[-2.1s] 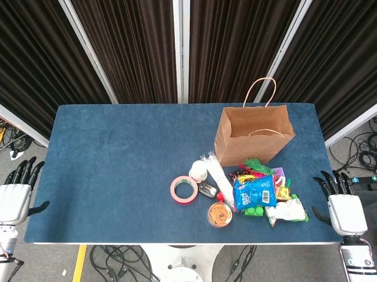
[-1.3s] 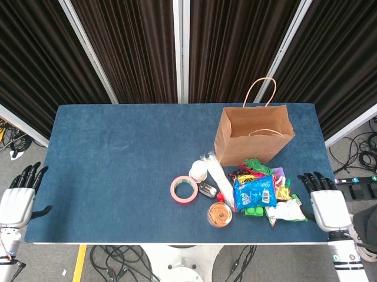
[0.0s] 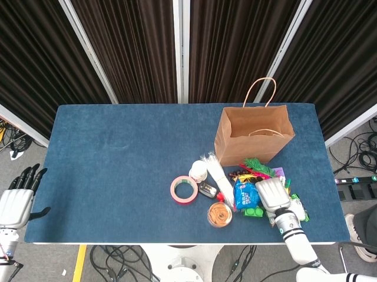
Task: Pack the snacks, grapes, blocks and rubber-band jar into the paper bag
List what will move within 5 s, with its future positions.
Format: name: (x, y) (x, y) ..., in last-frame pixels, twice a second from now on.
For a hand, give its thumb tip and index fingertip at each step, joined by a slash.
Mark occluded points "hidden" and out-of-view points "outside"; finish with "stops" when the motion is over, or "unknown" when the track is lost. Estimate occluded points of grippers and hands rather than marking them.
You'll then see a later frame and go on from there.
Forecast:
blue snack bag: (255, 193) (255, 192) (249, 185) (239, 165) (243, 116) (266, 88) (270, 92) (266, 102) (253, 127) (247, 132) (247, 132)
right hand: (259, 202)/(252, 179) (259, 199)/(255, 181) (258, 194)/(255, 178) (251, 177)/(250, 161) (252, 132)/(251, 112) (263, 101)/(262, 76) (265, 103)/(265, 79) (263, 112)/(261, 89) (258, 116)/(256, 87) (246, 128)/(241, 101) (244, 165)/(235, 144)

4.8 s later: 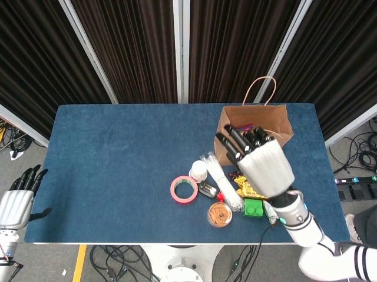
colourful feather shuttlecock: (262, 173) (262, 173) (262, 173) (262, 173) (260, 173) (261, 173) (268, 172) (260, 178) (234, 167) (227, 141) (249, 106)
right hand: (228, 155)/(217, 135) (277, 185)/(271, 163) (293, 189)/(291, 167) (287, 189)/(284, 167) (281, 187)/(278, 167) (278, 186)/(276, 168) (277, 186)/(276, 170) (268, 182)/(264, 166) (244, 168)/(238, 145) (238, 141)/(233, 116) (262, 110)/(260, 89)

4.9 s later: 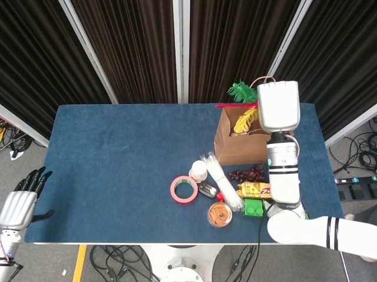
colourful feather shuttlecock: (247, 106) (260, 106) (256, 108) (257, 105) (256, 109) (248, 124) (243, 130) stops
right hand: (260, 110)/(257, 88) (272, 112)/(270, 92) (268, 115)/(266, 95) (267, 116)/(264, 93) (262, 121)/(263, 89) (249, 122)/(258, 82) (224, 126)/(229, 82) (223, 155)/(215, 125) (256, 178)/(250, 159) (297, 206)/(287, 179) (308, 225)/(297, 193)

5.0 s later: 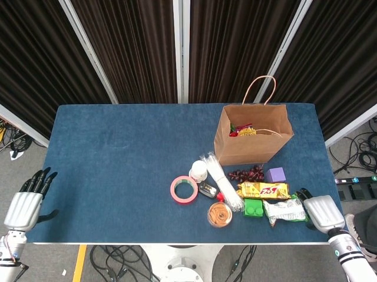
white and green snack bag: (286, 210) (286, 210) (286, 212) (286, 212) (289, 209) (284, 186) (264, 136) (262, 100) (266, 101) (256, 118) (247, 127)
right hand: (308, 225)/(297, 193) (303, 224)/(293, 193) (299, 224)/(292, 196) (297, 223)/(292, 199) (299, 220)/(295, 197) (297, 199)/(293, 175) (279, 151)/(277, 126) (276, 118)/(278, 92) (279, 117)/(281, 93) (271, 123)/(270, 98) (263, 121)/(262, 92)

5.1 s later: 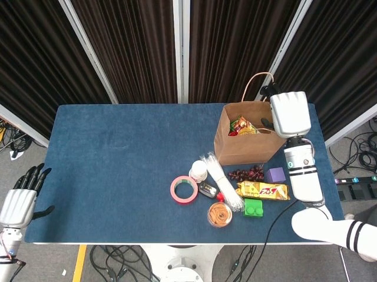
gold biscuit packet: (263, 190) (263, 190) (263, 190) (263, 190) (263, 190) (263, 190) (263, 190) (263, 190) (263, 191) (261, 186) (252, 166)
right hand: (262, 120)/(262, 90) (280, 128)/(290, 95) (294, 173)/(292, 145) (294, 199)/(284, 174) (281, 202)/(270, 176) (274, 201)/(264, 174) (272, 202)/(263, 175) (271, 204)/(263, 178) (269, 202)/(262, 179) (271, 196)/(262, 173) (267, 176)/(256, 151)

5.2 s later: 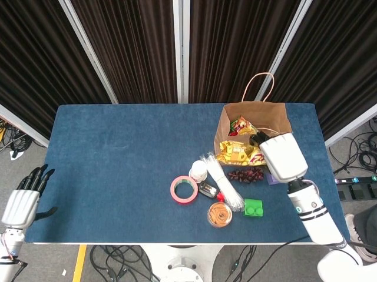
gold biscuit packet: (247, 155) (245, 106) (252, 97) (251, 104) (249, 112) (248, 122) stops
right hand: (265, 164)/(252, 139) (259, 123)/(259, 89) (267, 111)/(264, 81) (264, 114)/(260, 88) (260, 119)/(257, 94) (259, 120)/(250, 93) (272, 145)/(266, 118) (286, 180)/(279, 157) (271, 190)/(262, 164) (263, 190)/(253, 166) (257, 189)/(247, 166)

